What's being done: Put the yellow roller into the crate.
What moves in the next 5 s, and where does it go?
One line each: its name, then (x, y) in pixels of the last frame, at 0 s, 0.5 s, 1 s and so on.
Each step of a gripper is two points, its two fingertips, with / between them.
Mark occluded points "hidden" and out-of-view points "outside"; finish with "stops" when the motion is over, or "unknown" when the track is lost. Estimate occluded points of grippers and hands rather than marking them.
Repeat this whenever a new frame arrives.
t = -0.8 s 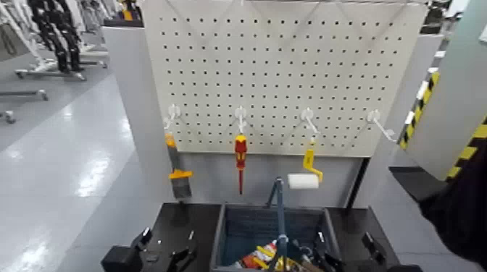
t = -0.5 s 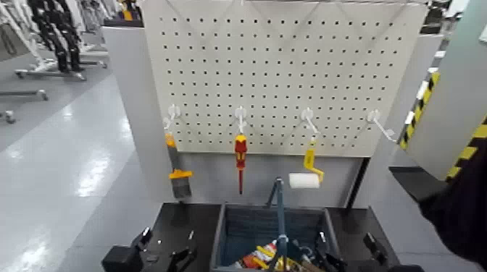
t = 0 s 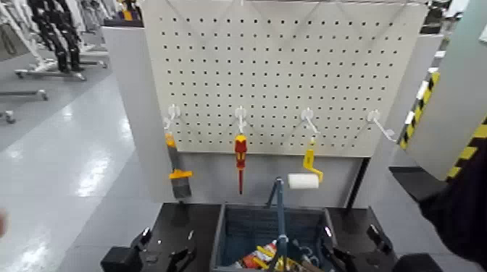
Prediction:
robot's right gripper: (324, 235)/(370, 231) (325, 218)/(362, 206) (330, 201)/(361, 185) (326, 187)/(353, 166) (321, 180)/(342, 158) (314, 175)/(333, 152) (306, 174)/(323, 151) (299, 170)/(314, 152) (297, 163)/(302, 158) (300, 158)/(300, 158) (303, 157)/(303, 157)

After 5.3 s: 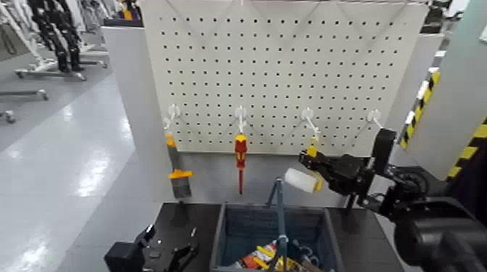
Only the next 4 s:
yellow paint roller: (307, 169) (312, 166) (323, 179) (313, 200) (303, 221) (295, 238) (287, 252) (284, 258) (284, 258)
robot's right gripper: (302, 157)/(303, 157) (309, 153)/(310, 153) (321, 164)/(322, 163) (321, 186)/(322, 186) (306, 206)/(306, 205) (294, 213)/(295, 212) (296, 216)/(309, 209) (313, 215)/(341, 204) (330, 214)/(372, 209)

